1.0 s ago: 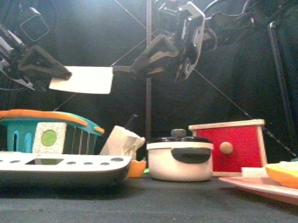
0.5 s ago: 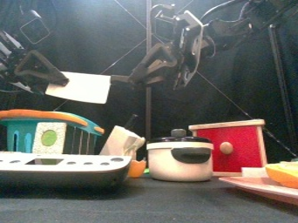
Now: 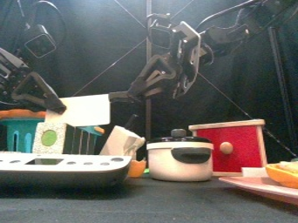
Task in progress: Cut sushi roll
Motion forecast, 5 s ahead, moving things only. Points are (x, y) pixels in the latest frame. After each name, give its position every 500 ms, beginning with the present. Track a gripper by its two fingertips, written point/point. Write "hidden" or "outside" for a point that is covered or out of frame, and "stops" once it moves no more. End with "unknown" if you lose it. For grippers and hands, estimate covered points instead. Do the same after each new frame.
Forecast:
white toy cleaver with dark handle: (85, 108) (85, 110) (84, 112) (83, 112) (83, 113) (83, 114) (83, 114) (82, 114) (82, 114) (81, 114) (80, 117)
left gripper: (64, 110)/(63, 108) (64, 112)/(62, 109) (63, 113)/(62, 111) (62, 113)/(61, 111) (62, 114)/(60, 112) (62, 115)/(61, 112) (62, 115)/(61, 113) (62, 115)/(61, 113) (61, 115)/(60, 113) (61, 115)/(60, 113) (60, 118)/(59, 115)
right gripper: (128, 95)/(130, 99) (128, 98)/(130, 100) (127, 99)/(130, 102) (127, 100)/(129, 103) (126, 101)/(129, 104) (126, 103)/(129, 105) (126, 103)/(129, 106) (126, 104)/(128, 106) stops

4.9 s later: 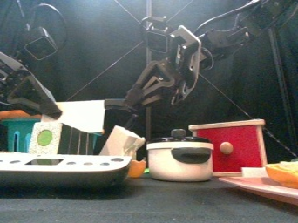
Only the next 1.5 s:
white toy cleaver with dark handle: (81, 115) (80, 123) (80, 133) (82, 138)
left gripper: (61, 115)/(59, 113) (60, 124)/(58, 122) (59, 134)/(58, 132) (61, 140)/(60, 137)
right gripper: (124, 104)/(127, 107) (125, 111)/(127, 114) (125, 120)/(128, 123) (127, 126)/(130, 129)

